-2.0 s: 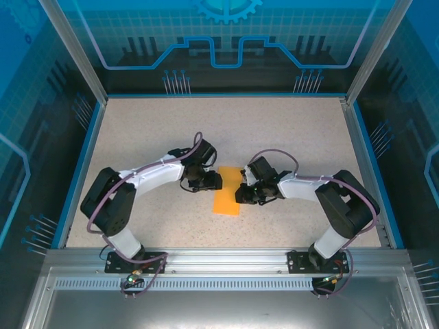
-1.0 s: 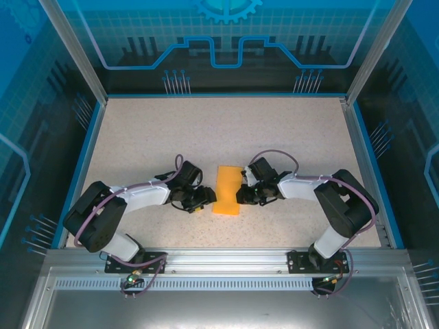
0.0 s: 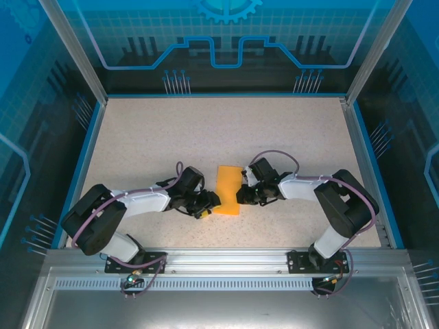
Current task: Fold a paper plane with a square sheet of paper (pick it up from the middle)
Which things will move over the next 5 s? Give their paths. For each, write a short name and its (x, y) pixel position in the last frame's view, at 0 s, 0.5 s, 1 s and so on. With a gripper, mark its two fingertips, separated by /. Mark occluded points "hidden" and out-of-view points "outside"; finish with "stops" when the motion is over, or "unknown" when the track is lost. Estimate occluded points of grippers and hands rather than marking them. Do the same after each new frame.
robot's left gripper: (210, 212)/(219, 206) (213, 209)/(216, 207) (215, 206)/(215, 206) (220, 200)/(220, 200) (226, 197)/(226, 197) (231, 194)/(231, 194) (234, 193)/(234, 193) stops
robot's right gripper: (238, 200)/(239, 200) (238, 200)/(239, 200) (238, 200)/(239, 200) (238, 200)/(239, 200) (238, 192)/(240, 192) (237, 186)/(238, 186) stops

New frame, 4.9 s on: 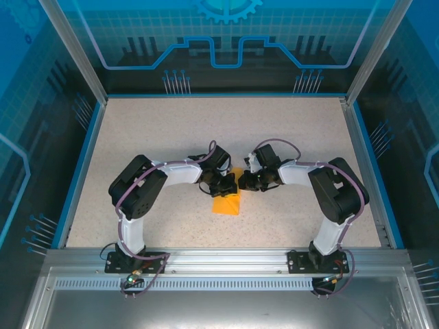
robot's right gripper: (239, 187)/(240, 187) (239, 187)/(240, 187) (239, 187)/(240, 187) (240, 184)/(242, 185) (238, 205)/(239, 205) stops

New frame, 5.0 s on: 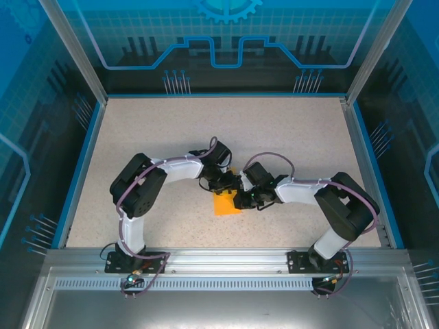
robot's left gripper: (230, 193)/(237, 191) (225, 190)/(232, 188) (227, 194)/(228, 194) (224, 197)/(225, 197) (224, 197)/(225, 197) (224, 197)/(225, 197) (224, 197)/(225, 197) (224, 197)/(225, 197) (224, 197)/(225, 197) (222, 196)/(223, 195) (209, 189)/(210, 189)
robot's right gripper: (236, 205)/(237, 205) (235, 205)/(236, 205) (235, 205)/(236, 205) (235, 205)/(236, 205) (237, 207)/(239, 207) (242, 211)/(244, 211) (232, 205)/(233, 205) (233, 209)/(234, 209) (236, 211)/(237, 211) stops

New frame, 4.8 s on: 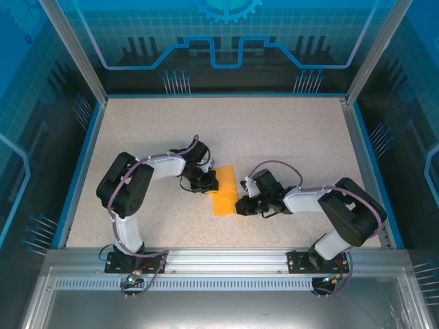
robot's left gripper: (215, 192)/(216, 191) (205, 182)/(206, 182) (222, 192)/(223, 192) (222, 197)/(223, 197) stops
robot's right gripper: (236, 211)/(237, 211) (236, 211)/(237, 210) (236, 210)/(237, 210) (236, 210)/(237, 210) (235, 203)/(238, 203) (231, 195)/(233, 195) (233, 189)/(235, 189) (231, 184)/(233, 184) (233, 181)/(235, 181) (230, 188)/(232, 188) (229, 188)/(231, 188)

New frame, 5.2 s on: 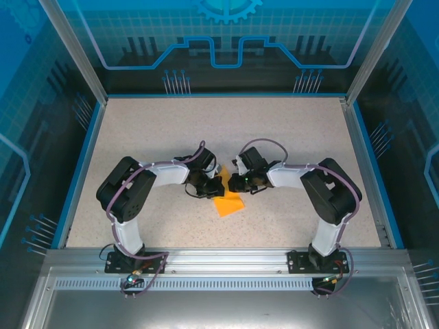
robot's left gripper: (222, 197)/(222, 197) (222, 197)/(222, 197) (222, 197)/(222, 197) (221, 196)/(221, 196) (208, 193)/(209, 193) (204, 191)/(212, 188) (214, 202)/(221, 198) (215, 203)/(222, 199) (215, 202)/(222, 199) (215, 195)/(222, 191) (216, 201)/(224, 196)
robot's right gripper: (230, 188)/(232, 188) (236, 190)/(238, 189) (234, 204)/(236, 204) (236, 205)/(237, 205) (236, 205)/(238, 205) (237, 208)/(239, 207) (235, 198)/(238, 198) stops

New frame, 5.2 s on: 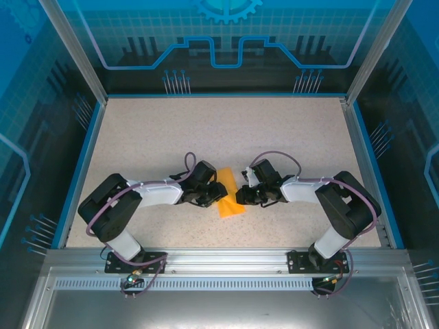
orange folded paper: (226, 193) (226, 193) (226, 193) (226, 193) (226, 192) (226, 190) (227, 182) (230, 177) stops
robot's left gripper: (217, 200)/(225, 195) (216, 198)/(224, 193) (216, 193)/(224, 189) (220, 191)/(223, 189) (220, 191)/(221, 190) (223, 184)/(223, 184) (221, 173)/(221, 173) (223, 167)/(223, 167) (218, 171)/(218, 171) (217, 174)/(219, 171) (212, 177)/(220, 170)
robot's right gripper: (237, 200)/(239, 200) (236, 200)/(238, 200) (236, 200)/(238, 200) (236, 200)/(238, 200) (237, 197)/(240, 197) (237, 192)/(246, 196) (235, 177)/(240, 189) (232, 170)/(234, 183) (237, 168)/(237, 176) (241, 172)/(242, 174) (249, 171)/(249, 171)

